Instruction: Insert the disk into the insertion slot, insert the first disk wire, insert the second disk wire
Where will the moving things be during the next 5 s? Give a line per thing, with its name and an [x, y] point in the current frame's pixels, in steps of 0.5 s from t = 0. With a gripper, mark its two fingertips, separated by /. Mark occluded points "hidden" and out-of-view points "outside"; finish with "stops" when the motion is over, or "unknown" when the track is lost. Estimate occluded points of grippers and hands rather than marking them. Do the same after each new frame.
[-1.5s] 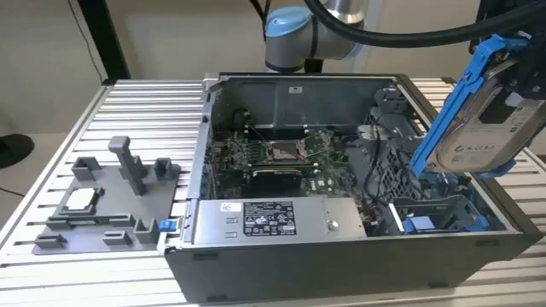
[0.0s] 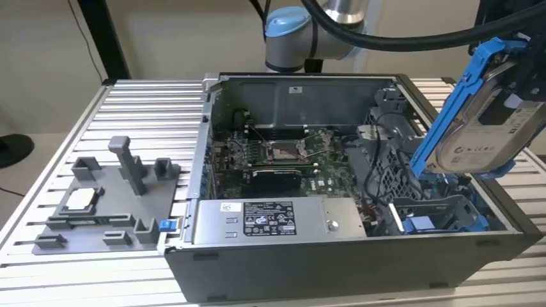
hard disk in blue caddy: [491, 115] [489, 122] [487, 128] [487, 131] [486, 134] [485, 136] [485, 138] [481, 143] [478, 147] [475, 152] [472, 156]
gripper: [480, 113]/[480, 113] [480, 121]/[480, 121] [480, 128]/[480, 128] [480, 132]/[480, 132] [480, 135]/[480, 135] [480, 135]/[480, 135] [479, 136]/[479, 136] [478, 139]/[478, 139] [477, 142]/[477, 142] [474, 146]/[474, 146] [469, 152]/[469, 152]

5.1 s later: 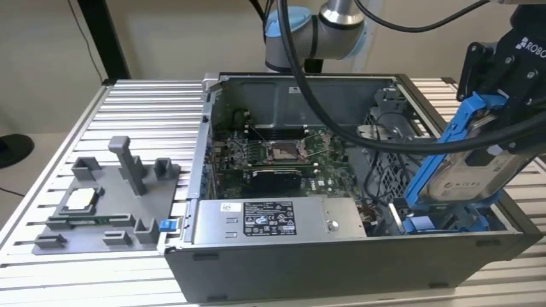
hard disk in blue caddy: [471, 157] [467, 160] [464, 163] [461, 165] [461, 165] [460, 165] [460, 165] [458, 169] [456, 171] [454, 175] [451, 178]
gripper: [468, 153]/[468, 153] [464, 158]/[464, 158] [460, 160]/[460, 160] [457, 161]/[457, 161] [457, 161]/[457, 161] [457, 161]/[457, 161] [456, 162]/[456, 162] [454, 165]/[454, 165] [454, 167]/[454, 167] [451, 170]/[451, 170] [448, 174]/[448, 174]

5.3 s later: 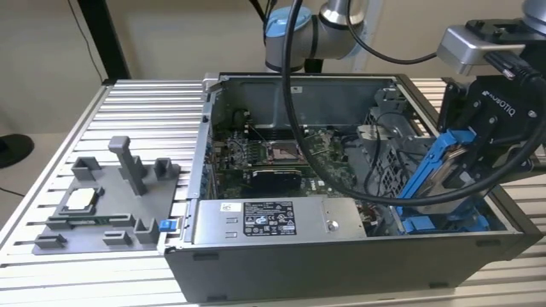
hard disk in blue caddy: [449, 182] [446, 184] [445, 185] [445, 187] [435, 206] [424, 225] stops
gripper: [446, 177]/[446, 177] [443, 181]/[443, 181] [443, 181]/[443, 181] [443, 181]/[443, 181] [432, 150]/[468, 204] [435, 145]/[472, 199] [438, 139]/[476, 193] [434, 131]/[471, 182] [434, 131]/[470, 180] [430, 133]/[468, 182] [428, 134]/[469, 182]

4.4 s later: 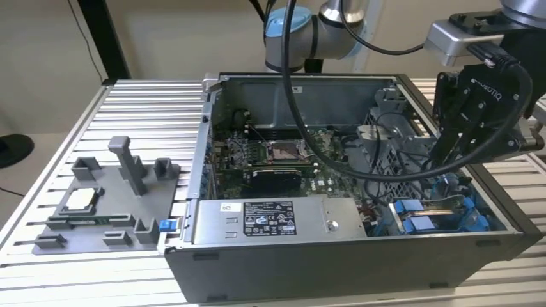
gripper: [431, 133]/[468, 182] [428, 134]/[469, 182] [426, 135]/[470, 183] [442, 164]/[442, 164] [444, 165]/[444, 165] [452, 169]/[452, 169] [454, 174]/[454, 174] [455, 178]/[455, 178] [454, 181]/[454, 181] [454, 183]/[454, 183] [457, 185]/[457, 185]

